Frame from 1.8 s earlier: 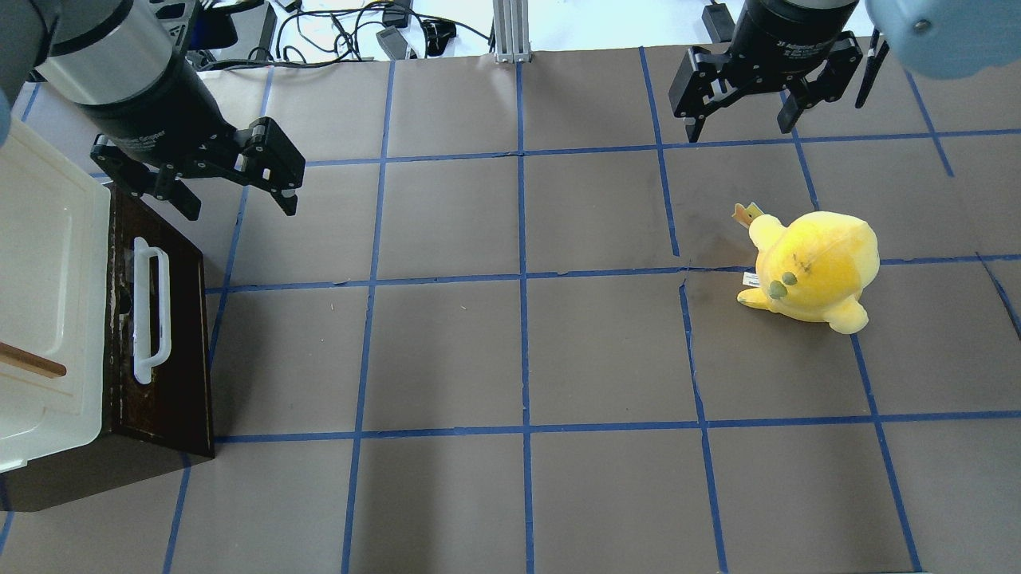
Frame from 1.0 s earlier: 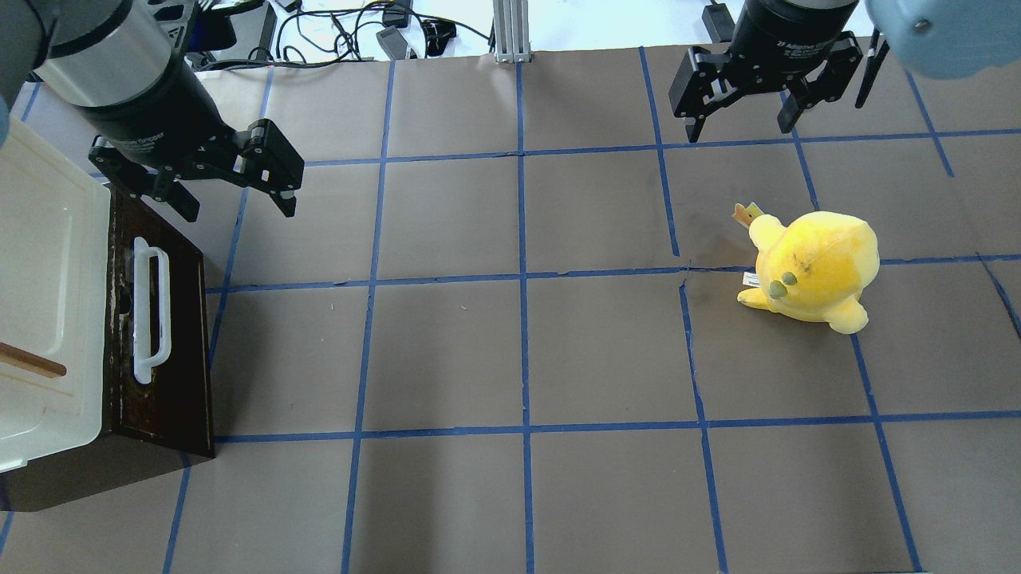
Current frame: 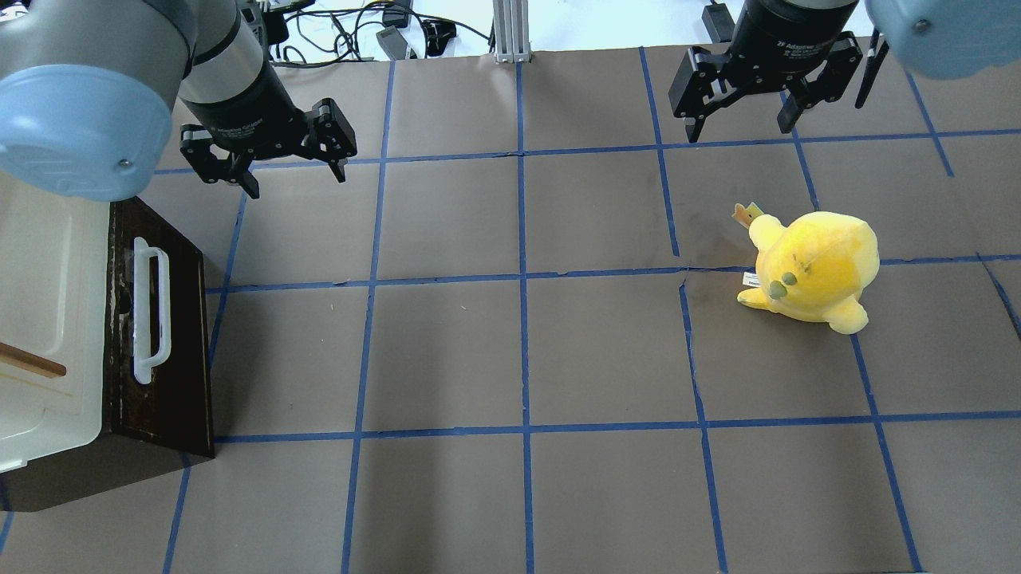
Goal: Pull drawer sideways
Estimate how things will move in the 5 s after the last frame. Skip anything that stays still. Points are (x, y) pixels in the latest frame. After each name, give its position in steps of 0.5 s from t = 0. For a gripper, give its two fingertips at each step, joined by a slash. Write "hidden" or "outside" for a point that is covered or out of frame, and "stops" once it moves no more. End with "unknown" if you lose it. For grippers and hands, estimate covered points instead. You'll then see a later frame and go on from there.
robot's left gripper: (261, 193)/(339, 177) (252, 226)/(331, 218) (208, 258)/(280, 274) (177, 267)/(237, 301) (163, 262)/(213, 303) (150, 269)/(197, 310) (141, 277)/(185, 320) (144, 291)/(168, 314) (148, 294)/(161, 306) (149, 290)/(162, 302) (157, 285)/(170, 298)

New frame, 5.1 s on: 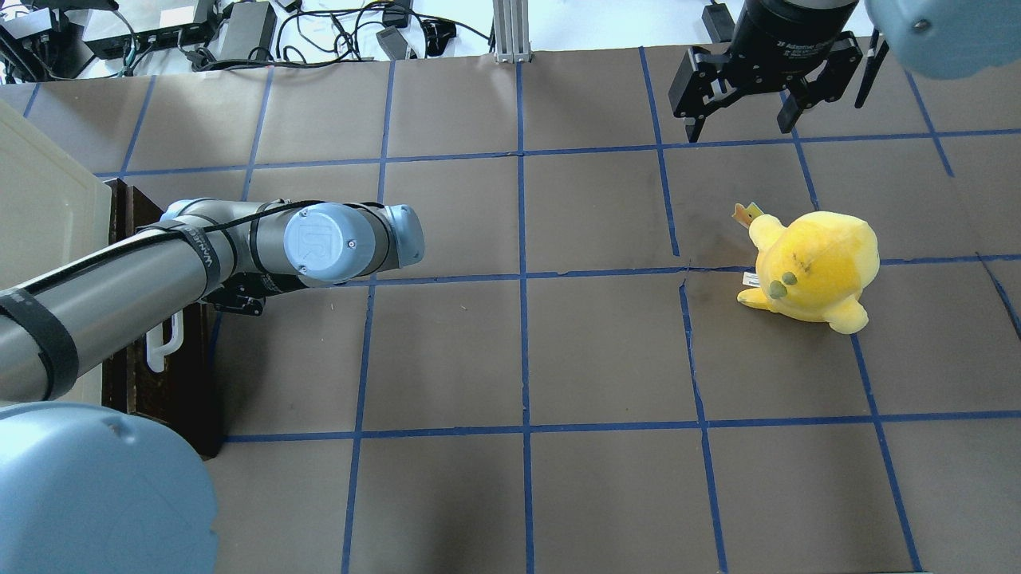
dark wooden drawer with white handle: (152, 316) (155, 316) (157, 316) (160, 315) (163, 314) (164, 314) (167, 313) stops
robot's left gripper: (161, 284)/(173, 297) (170, 281)/(182, 294) (174, 280)/(186, 293) (182, 278)/(193, 291) (192, 273)/(203, 286) (197, 272)/(208, 285) (201, 273)/(212, 285) (210, 272)/(220, 285) (213, 270)/(223, 283) (217, 265)/(227, 278) (226, 264)/(233, 274)

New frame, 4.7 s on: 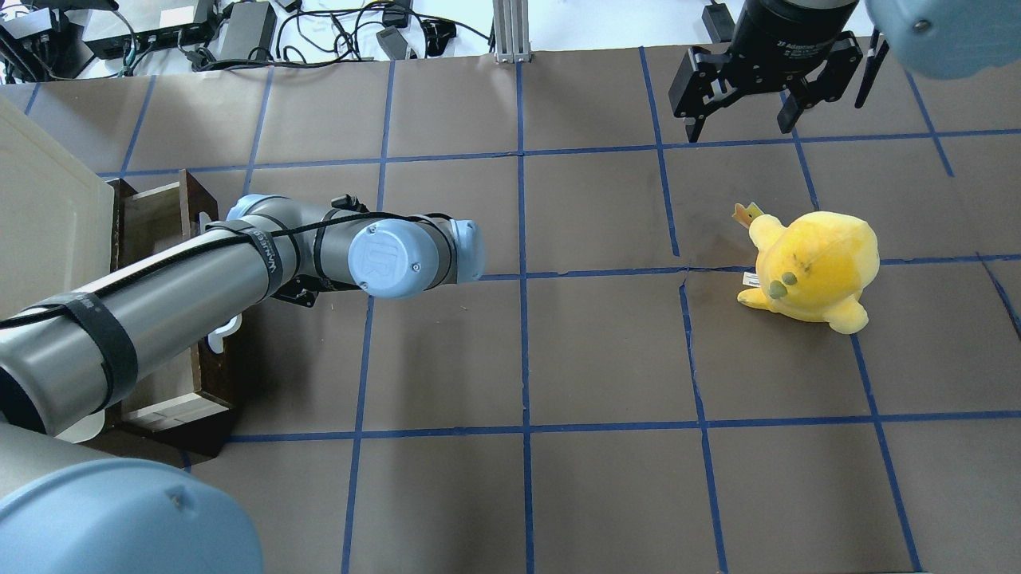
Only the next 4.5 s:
robot's left gripper: (221, 264)/(231, 277) (229, 268)/(231, 271) (230, 267)/(231, 268) (221, 233)/(236, 249) (231, 204)/(268, 224) (209, 212)/(281, 229) (211, 218)/(283, 225) (211, 220)/(287, 219) (214, 198)/(300, 193) (222, 184)/(306, 178)

